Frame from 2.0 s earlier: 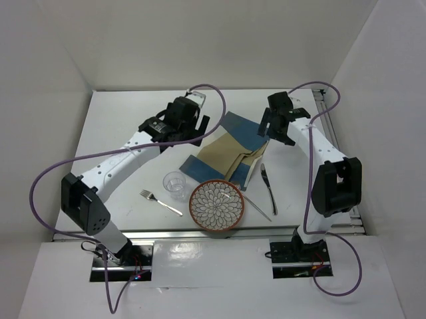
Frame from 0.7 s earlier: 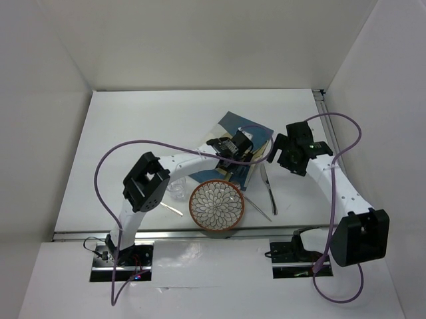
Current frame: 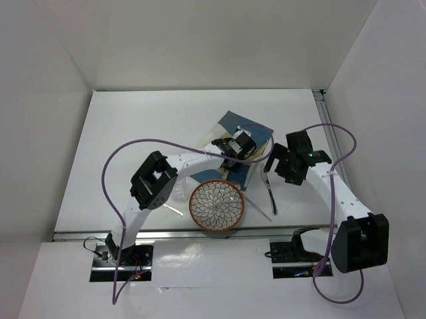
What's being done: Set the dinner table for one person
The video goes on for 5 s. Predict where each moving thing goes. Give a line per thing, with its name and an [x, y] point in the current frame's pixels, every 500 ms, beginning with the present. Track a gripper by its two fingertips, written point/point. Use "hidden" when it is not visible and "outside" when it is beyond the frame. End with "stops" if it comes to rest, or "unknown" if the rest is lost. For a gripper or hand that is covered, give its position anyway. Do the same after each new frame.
blue and tan placemat: [230, 150] [229, 148] [227, 145] [223, 138] [203, 108] [204, 126] [201, 138] [199, 139] [201, 141] [211, 145] [210, 147]
robot's left gripper: [222, 162]/[231, 166] [226, 151]/[226, 151] [207, 121]/[207, 121] [199, 117]/[199, 117] [172, 95]/[172, 95] [168, 123]/[169, 122] [150, 120]/[158, 116] [161, 139]/[161, 139] [165, 151]/[165, 151] [174, 156]/[174, 156] [172, 158]/[172, 158]
robot's right gripper: [266, 171]/[286, 180] [252, 170]/[268, 178] [244, 170]/[257, 178] [241, 169]/[244, 171] [242, 103]/[242, 103] [248, 133]/[248, 133] [240, 137]/[258, 143] [230, 140]/[230, 140] [235, 150]/[236, 150] [245, 153]/[245, 153] [245, 152]/[245, 152]

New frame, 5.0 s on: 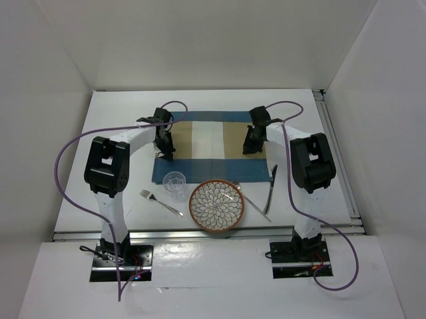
patterned plate with brown rim: [216, 205] [216, 205] [216, 205] [216, 205] [214, 202] [219, 191] [226, 155] [231, 135] [215, 136] [209, 141] [206, 145]
robot's left gripper: [171, 159]/[171, 159] [160, 148]/[165, 147] [150, 142]/[158, 140] [151, 149]/[159, 147] [152, 150]/[160, 148] [153, 150]/[161, 148] [153, 145]/[161, 143] [150, 145]/[158, 143] [149, 147]/[158, 144] [145, 159]/[163, 154] [147, 173]/[165, 169]
robot's right gripper: [245, 152]/[245, 152] [245, 146]/[259, 151] [237, 206]/[254, 213] [231, 208]/[245, 215] [235, 211]/[236, 212] [240, 202]/[241, 202] [240, 160]/[241, 161] [252, 142]/[252, 143] [230, 144]/[231, 145] [223, 150]/[223, 151] [214, 142]/[227, 151]

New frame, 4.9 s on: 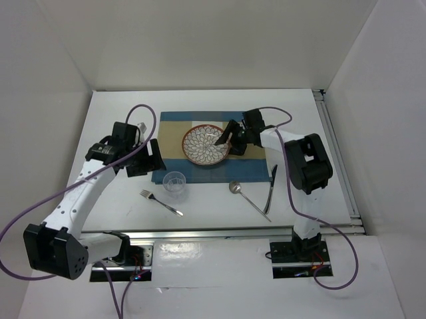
clear drinking glass: [175, 185] [175, 185] [175, 184] [181, 173] [227, 114] [248, 112] [249, 117] stops
metal fork: [160, 202] [160, 202] [160, 202] [160, 202] [160, 202] [160, 202] [160, 202] [161, 203] [156, 203] [158, 182] [172, 157]
robot's left gripper: [147, 172]/[165, 168] [141, 174]/[159, 169] [123, 175]/[139, 165] [122, 176]/[138, 165] [142, 194]/[156, 186] [155, 210]/[170, 202] [159, 212]/[173, 204] [161, 210]/[168, 205] [159, 207]/[159, 207] [155, 181]/[155, 181] [172, 155]/[172, 155]
robot's right gripper: [215, 144]/[226, 152] [211, 130]/[229, 137] [177, 175]/[195, 171] [185, 175]/[185, 175] [226, 110]/[227, 110] [259, 114]/[260, 114] [253, 117]/[261, 119] [246, 115]/[264, 120] [247, 116]/[267, 121] [246, 145]/[267, 150] [243, 158]/[264, 160]

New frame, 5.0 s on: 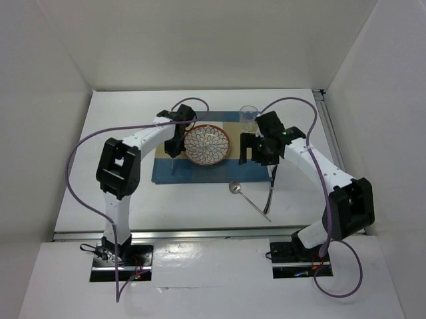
metal spoon: [249, 200] [249, 200] [249, 200] [243, 206] [246, 176] [243, 153] [240, 150] [241, 151] stops
robot's left gripper: [173, 156]/[173, 156] [169, 158]/[180, 159] [166, 143]/[179, 142] [159, 145]/[173, 143] [152, 140]/[166, 137] [147, 145]/[161, 141] [146, 145]/[159, 141] [145, 145]/[158, 141] [144, 145]/[158, 141] [146, 148]/[159, 144] [147, 149]/[159, 145]
robot's right gripper: [240, 163]/[261, 164] [239, 189]/[255, 188] [239, 199]/[252, 197] [242, 204]/[242, 204] [238, 182]/[238, 182] [241, 147]/[241, 147] [239, 147]/[240, 147] [240, 150]/[242, 150] [236, 151]/[250, 152] [266, 173]/[283, 179] [265, 188]/[273, 191]

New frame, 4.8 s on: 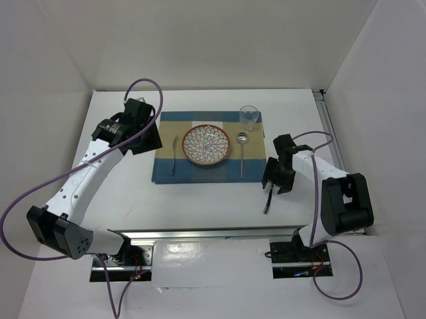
metal table knife: [271, 189] [270, 190] [268, 191] [269, 192] [270, 192] [270, 193] [273, 190] [269, 163] [260, 155] [255, 153] [252, 152]
robot's right gripper: [264, 187]/[278, 192] [266, 190]/[273, 193] [265, 193]/[267, 194] [271, 178]/[271, 178] [264, 194]/[274, 199] [263, 198]/[270, 201] [269, 196]/[271, 197] [267, 168]/[270, 169] [257, 162]/[259, 162] [254, 161]/[256, 161] [248, 157]/[256, 157]

